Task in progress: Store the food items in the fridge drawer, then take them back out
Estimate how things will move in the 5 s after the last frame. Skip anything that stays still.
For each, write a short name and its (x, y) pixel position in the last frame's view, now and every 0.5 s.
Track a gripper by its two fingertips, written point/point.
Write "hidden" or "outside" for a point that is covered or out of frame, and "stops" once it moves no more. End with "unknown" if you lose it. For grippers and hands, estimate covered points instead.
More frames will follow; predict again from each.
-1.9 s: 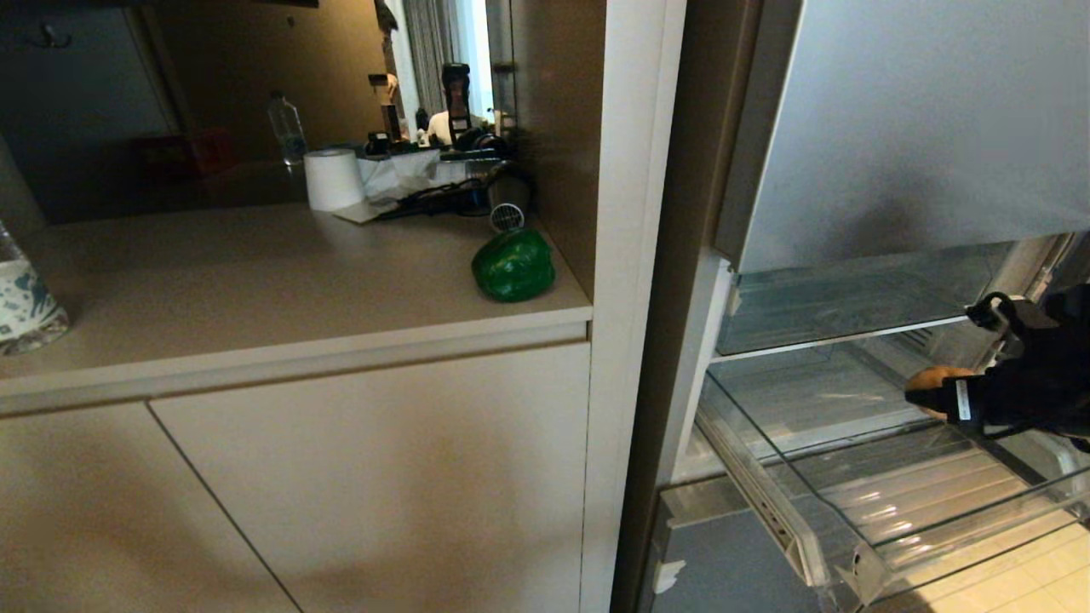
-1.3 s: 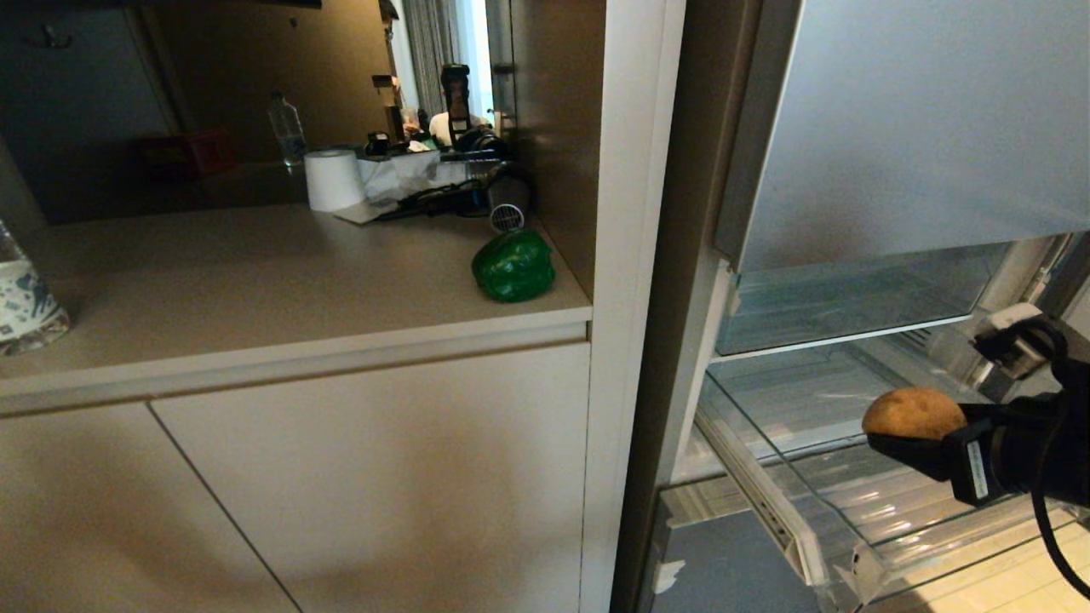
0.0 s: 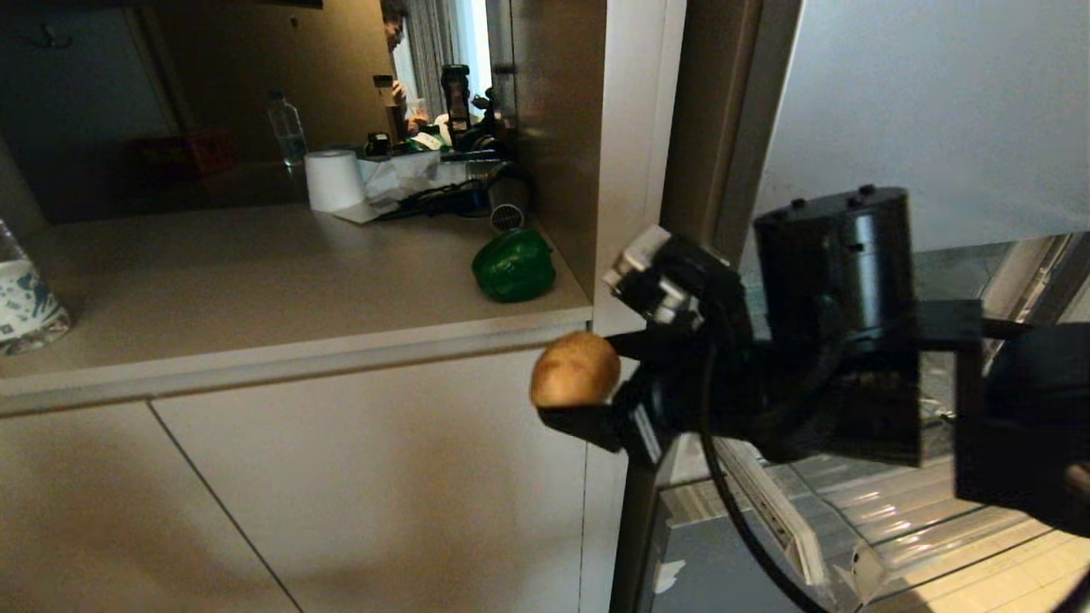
brown potato: (576, 375) (453, 275) (400, 264) (410, 283) (427, 285) (434, 280) (435, 283) (437, 274) (418, 264) (428, 266) (434, 267)
green bell pepper: (514, 266) (514, 266) hidden hidden (526, 258) (533, 256) (535, 257) (535, 257) (535, 257) hidden hidden
black robot gripper: (538, 414)/(598, 342) (411, 303)/(475, 248) (363, 284)/(426, 242) (377, 297)/(438, 259) (395, 297)/(454, 261) (402, 288)/(462, 256) (402, 290)/(465, 258) (404, 286)/(488, 243) (406, 285)/(493, 239) (395, 278)/(485, 233) (391, 284)/(484, 236)

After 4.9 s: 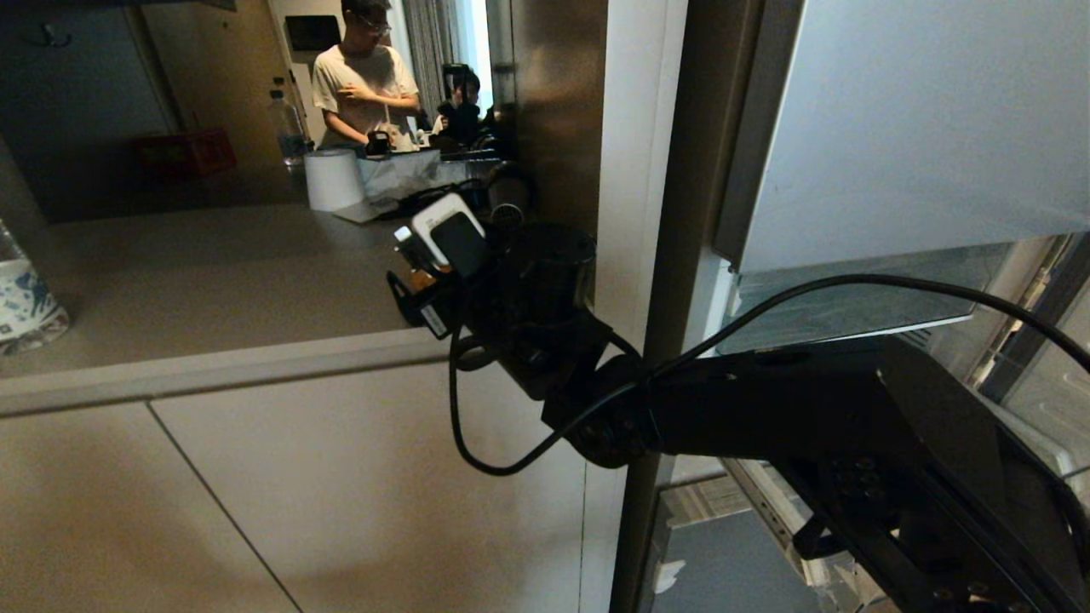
black robot gripper: (387, 272)/(479, 228) (401, 316)/(500, 257) (428, 360)/(538, 289) (539, 404)/(675, 334) (764, 517)/(962, 479) (967, 475)/(1080, 463) outside outside outside (1068, 506)/(1080, 499) (1047, 491)/(1058, 484)

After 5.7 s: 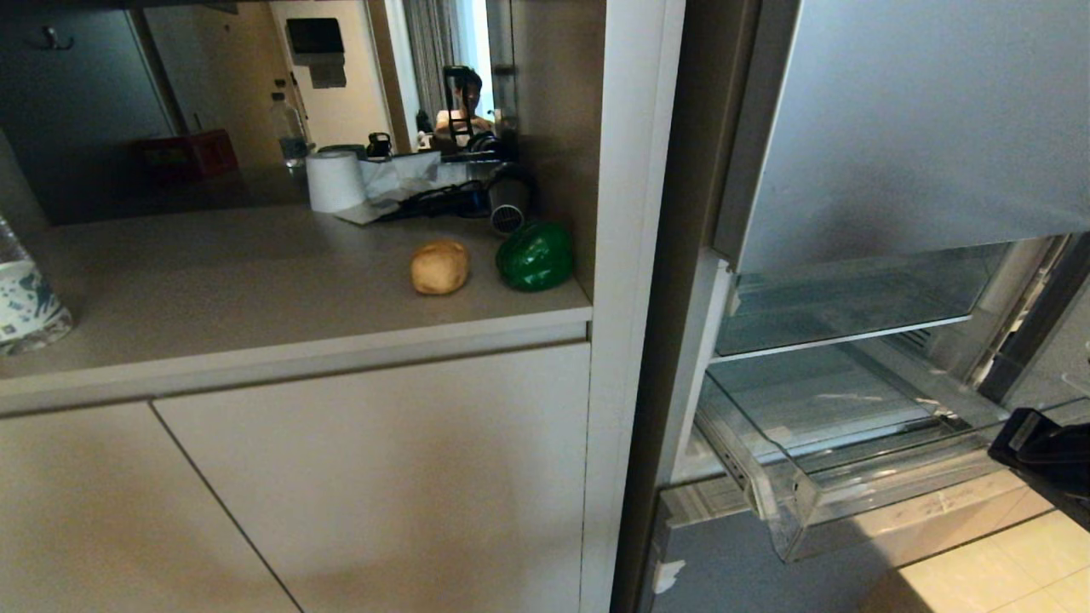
brown potato: (439, 267) (439, 267) (439, 267) (439, 267) (439, 267) (439, 267) (439, 267) (439, 267) (439, 267) (386, 275) (203, 313)
green bell pepper: (535, 257) (535, 257) (535, 257) (535, 257) (535, 257) (535, 257) (535, 257) (535, 257) (535, 257) (484, 262) (325, 284)
clear plastic fridge drawer: (867, 434) (844, 407) (832, 391) (828, 385) (828, 385) (828, 385) (828, 385) (828, 385) (828, 385) (775, 374) (643, 362)
gray fridge door: (1053, 385) (1053, 385) (1053, 385) (1053, 385) (1053, 385) (1053, 385) (1053, 385) (1053, 385) (1053, 385) (1036, 374) (960, 356)
black robot gripper: (990, 451)/(1000, 444) (935, 407)/(945, 401) (898, 375)/(909, 370) (892, 369)/(902, 364) (936, 392)/(945, 387) (972, 412)/(981, 407) outside outside outside outside outside

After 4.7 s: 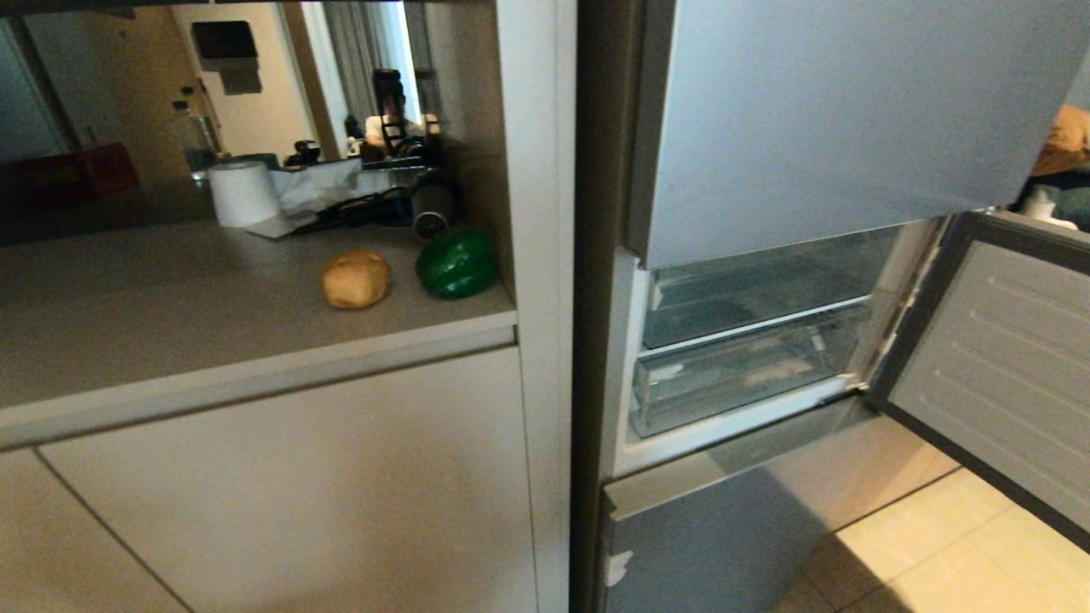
brown potato: (356, 279) (126, 330) hidden hidden hidden hidden hidden hidden hidden hidden hidden
green bell pepper: (456, 264) (260, 294) (80, 343) (32, 356) stops
clear plastic fridge drawer: (746, 368) (591, 360) (484, 366) (456, 368) stops
gray fridge door: (1027, 368) (927, 350) (823, 324) (795, 317) stops
black robot gripper: outside outside outside outside outside outside outside outside outside (1030, 300)/(1037, 298) (991, 312)/(999, 308)

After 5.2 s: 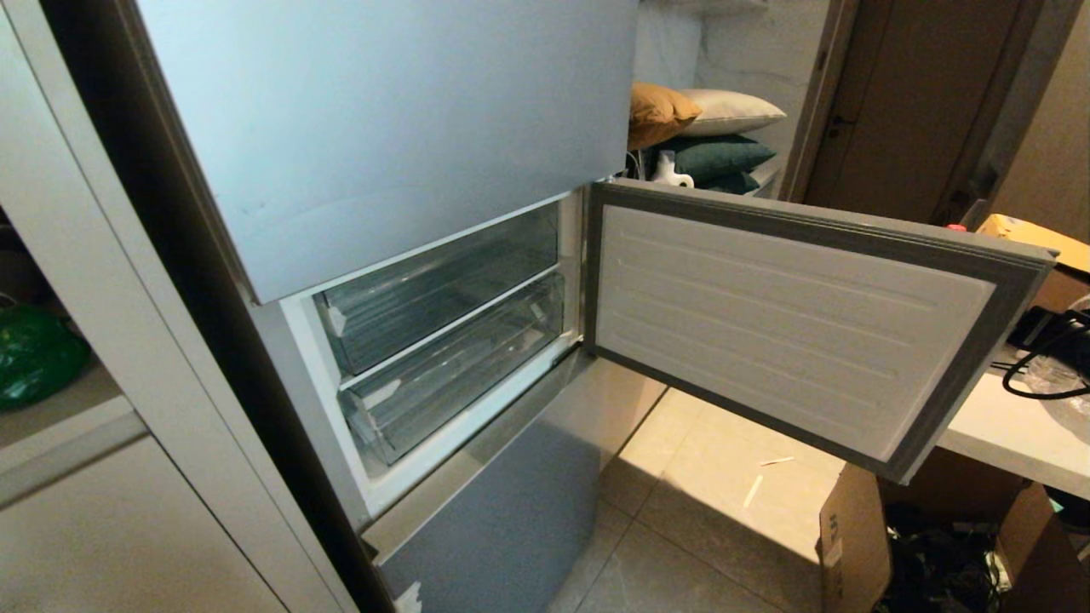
gray fridge door: (802, 320) (803, 335) (788, 360) (738, 389) (657, 404) (605, 396) (504, 378) (458, 351) stops
black robot gripper: (976, 317)/(984, 312) (995, 356)/(1003, 350) (993, 396)/(1002, 390) (899, 410)/(907, 403) (743, 370)/(750, 363) (644, 307)/(651, 301) (553, 285)/(560, 280) (518, 308)/(525, 303) (641, 335)/(648, 329) (809, 361)/(817, 354) outside

